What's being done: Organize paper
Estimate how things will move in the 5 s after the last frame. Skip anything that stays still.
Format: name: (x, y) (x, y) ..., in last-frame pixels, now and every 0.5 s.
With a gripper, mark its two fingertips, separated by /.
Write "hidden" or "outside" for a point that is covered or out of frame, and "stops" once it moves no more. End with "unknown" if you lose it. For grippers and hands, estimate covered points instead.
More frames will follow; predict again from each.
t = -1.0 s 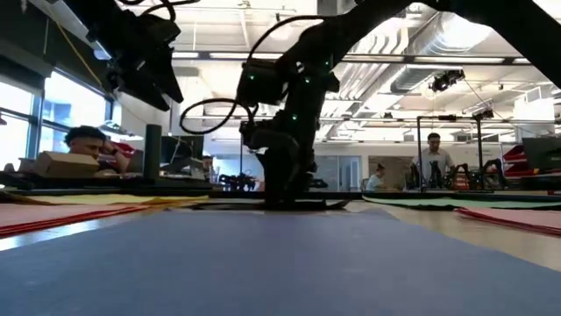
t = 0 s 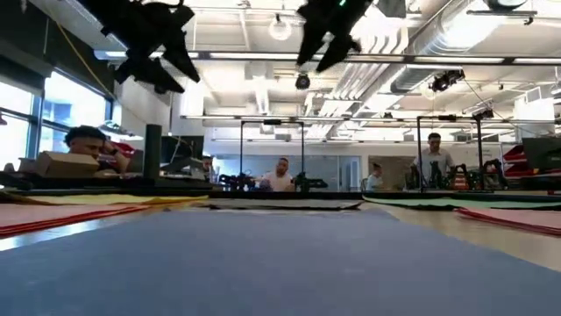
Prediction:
left gripper: (183, 91)/(199, 81) (150, 71)/(159, 63) (155, 51)/(158, 45) (182, 33)/(183, 28) (176, 11)/(176, 10) outside outside outside outside (113, 17)/(111, 12) (115, 28)/(113, 24)
right gripper: (297, 65)/(317, 72) (353, 34)/(368, 44) (364, 15)/(373, 29) outside outside outside outside outside outside (462, 57)/(461, 61) (462, 57)/(461, 61)

